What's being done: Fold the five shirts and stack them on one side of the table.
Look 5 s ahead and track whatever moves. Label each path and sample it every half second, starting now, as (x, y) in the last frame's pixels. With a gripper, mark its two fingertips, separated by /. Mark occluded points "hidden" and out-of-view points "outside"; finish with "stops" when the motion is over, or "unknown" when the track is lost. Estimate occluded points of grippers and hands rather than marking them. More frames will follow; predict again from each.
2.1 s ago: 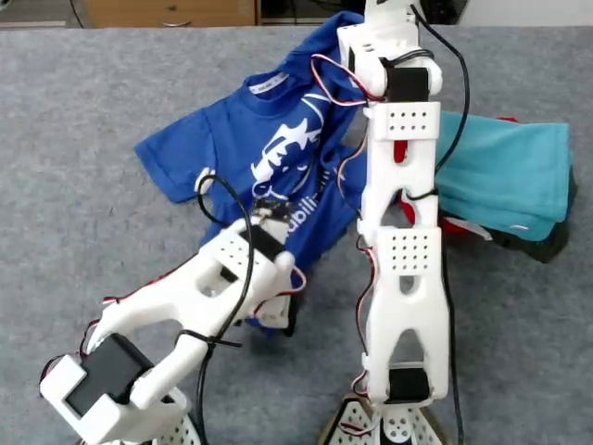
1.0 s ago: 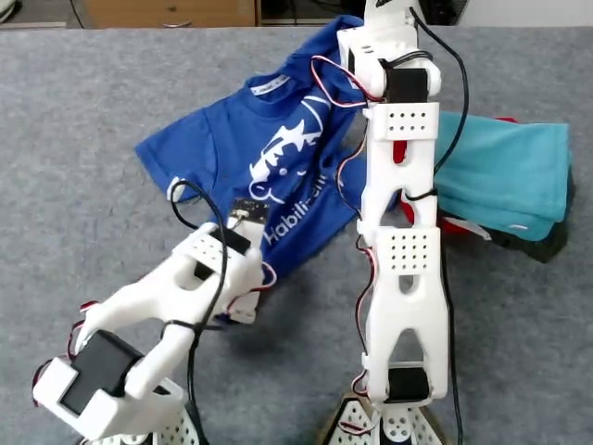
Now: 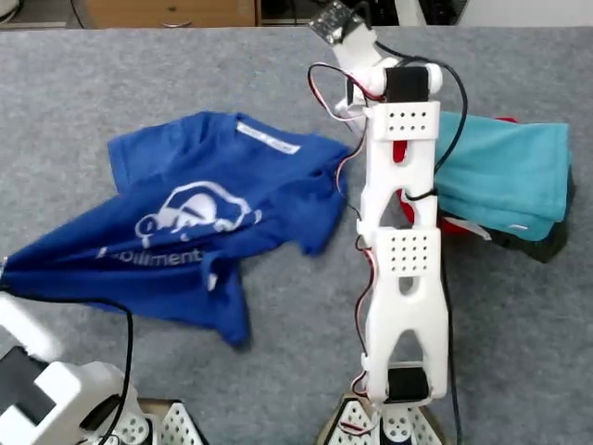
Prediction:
blue printed T-shirt: (196, 222) (193, 227) (194, 228) (215, 231) (234, 242) (246, 255) stops
left gripper: (5, 269)/(1, 274) (33, 267)/(6, 281) (70, 237)/(37, 260) (109, 233)/(95, 242) (127, 218)/(122, 222) (132, 200)/(122, 208) (128, 200)/(93, 221) (105, 189)/(72, 221) (99, 204)/(76, 224) (98, 204)/(87, 217) (98, 204)/(91, 213)
right gripper: (354, 130)/(382, 113) (269, 165)/(297, 149) (267, 177)/(280, 169) (320, 199)/(328, 195) (360, 243)/(367, 239) (382, 286)/(390, 282) (384, 286)/(393, 280) (374, 271)/(408, 252) (372, 267)/(410, 247) stops

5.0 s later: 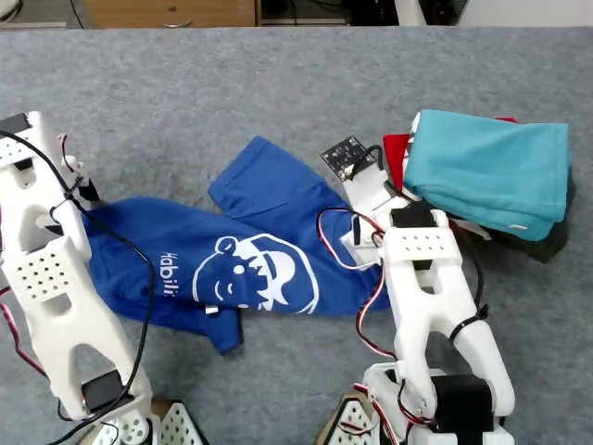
blue printed T-shirt: (246, 255) (246, 256) (246, 257) (250, 258) (254, 259) (256, 260) (256, 260) (249, 238) (233, 183) (257, 160) (264, 206)
left gripper: (98, 204)/(91, 213) (90, 208)/(83, 214) (82, 211)/(76, 215) (95, 241)/(89, 244) (109, 270)/(101, 274) (113, 280)/(106, 284) (113, 280)/(106, 284) (96, 248)/(88, 252) (53, 166)/(46, 173) outside (2, 283)/(0, 286)
right gripper: (371, 267)/(408, 247) (376, 258)/(412, 238) (382, 248)/(417, 230) (326, 211)/(357, 193) (271, 174)/(296, 157) (255, 162)/(274, 149) (258, 159)/(269, 152) (260, 118)/(268, 115) (261, 20)/(272, 19) (372, 0)/(387, 0) (408, 12)/(424, 7)

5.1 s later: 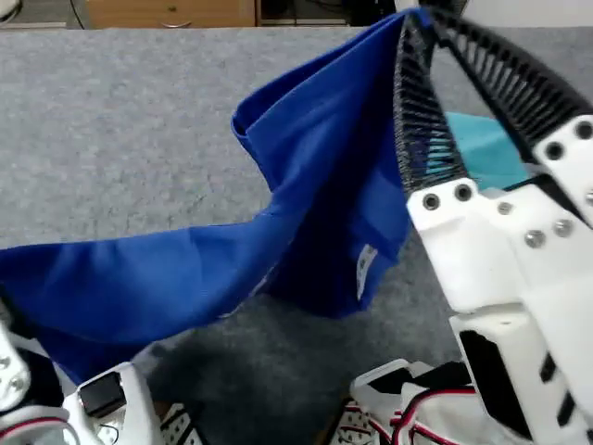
blue printed T-shirt: (264, 218) (246, 233) (228, 248) (210, 253) (194, 219) (178, 185) (187, 227) (183, 239) (184, 239) (185, 239) (210, 234)
left gripper: (2, 283)/(0, 286) outside outside outside outside (11, 116)/(4, 120) (48, 181)/(41, 185) (30, 202)/(22, 208) outside outside outside
right gripper: (410, 15)/(426, 9) (358, 27)/(373, 21) (305, 39)/(319, 32) (261, 44)/(275, 37) (257, 22)/(269, 19) (252, 0)/(263, 0) (263, 85)/(271, 81) (232, 156)/(239, 150) (248, 150)/(256, 145) (263, 145)/(272, 140) (327, 119)/(338, 114)

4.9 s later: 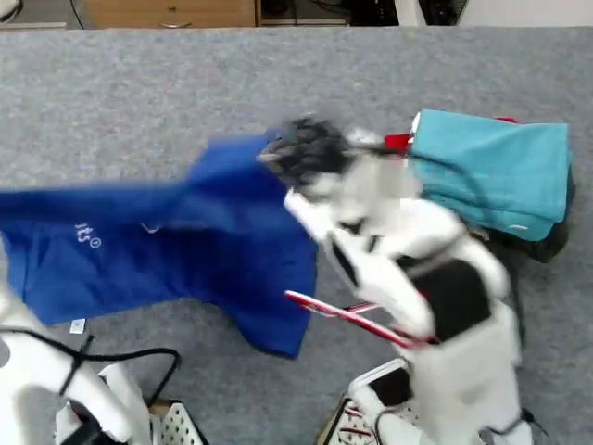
blue printed T-shirt: (185, 239) (310, 211) (301, 260) (183, 169) (178, 161) (186, 186) (190, 212) stops
left gripper: outside outside outside (0, 139)/(0, 143) (6, 107)/(4, 111) (33, 136)/(26, 140) (53, 183)/(46, 186) (51, 206)/(44, 210) (48, 230)/(42, 233) (47, 251)/(41, 255) (49, 261)/(37, 266)
right gripper: (276, 141)/(285, 136) (532, 33)/(550, 24) (519, 19)/(539, 11) outside outside (260, 42)/(269, 38) (251, 120)/(259, 116) (265, 166)/(273, 161) (278, 212)/(286, 207) (291, 251)/(298, 245) (296, 263)/(309, 252)

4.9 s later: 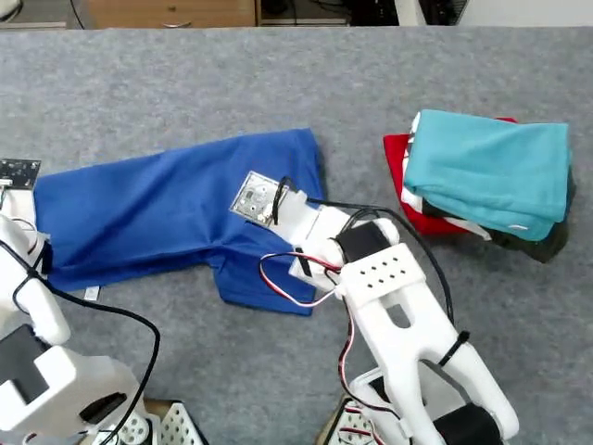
left gripper: (49, 261)/(42, 265) (48, 261)/(20, 267) (39, 210)/(15, 227) (33, 219)/(10, 237) (28, 225)/(6, 243) (24, 227)/(2, 245) (19, 222)/(0, 241) (41, 172)/(17, 193) (37, 184)/(19, 202) outside outside
right gripper: (296, 263)/(306, 256) (293, 263)/(321, 237) (263, 198)/(291, 176) (241, 222)/(266, 203) (229, 248)/(249, 232) (228, 258)/(245, 243) (252, 219)/(272, 202) (267, 148)/(293, 132) (293, 156)/(313, 141) (299, 137)/(321, 122) (305, 127)/(328, 112)

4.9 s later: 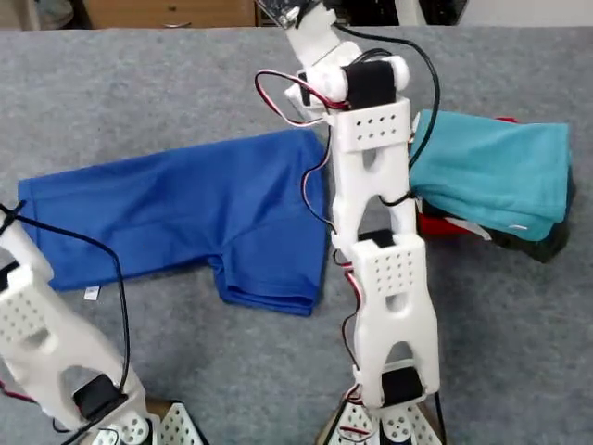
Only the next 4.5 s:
left gripper: outside outside outside (27, 219)/(7, 239) (45, 239)/(24, 251) (26, 243)/(9, 256) (43, 239)/(22, 252) (47, 242)/(27, 253) (42, 220)/(21, 233) (53, 189)/(25, 207)
right gripper: (304, 122)/(328, 108) (307, 143)/(330, 130) (305, 167)/(327, 154) (303, 194)/(325, 182) (316, 221)/(335, 210) (322, 229)/(340, 218) (313, 224)/(331, 213) (316, 224)/(334, 214) (313, 208)/(333, 197) (293, 185)/(315, 171)

